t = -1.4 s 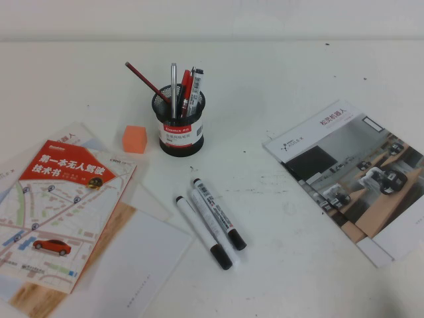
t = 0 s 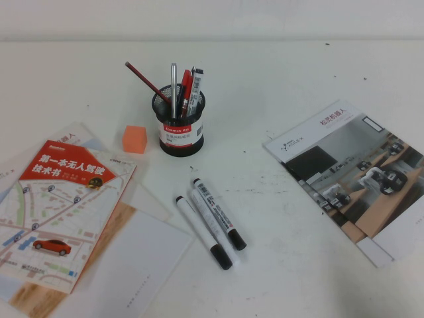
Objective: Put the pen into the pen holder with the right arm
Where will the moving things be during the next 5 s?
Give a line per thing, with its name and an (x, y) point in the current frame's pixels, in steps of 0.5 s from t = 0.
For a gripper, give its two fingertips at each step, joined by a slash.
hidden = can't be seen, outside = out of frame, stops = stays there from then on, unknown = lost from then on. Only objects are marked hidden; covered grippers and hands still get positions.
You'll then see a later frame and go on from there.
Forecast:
black-capped marker with printed label: (219, 214) (219, 214) (219, 214) (219, 214) (219, 214) (221, 213) (221, 196) (188, 120) (168, 69) (175, 90) (178, 98)
robot's right gripper: outside outside (390, 223)/(390, 223) (263, 204)/(267, 201) (220, 206)/(236, 192) (208, 207)/(223, 195) (213, 201)/(219, 196) (171, 110)/(179, 107) (159, 36)/(166, 34) (165, 59)/(181, 51) (185, 34)/(186, 34)

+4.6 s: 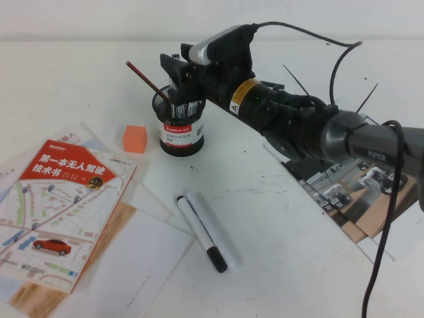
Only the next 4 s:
robot's right gripper: (164, 58)/(181, 49) (208, 33)/(208, 33) (366, 75)/(367, 75) outside outside outside outside outside outside

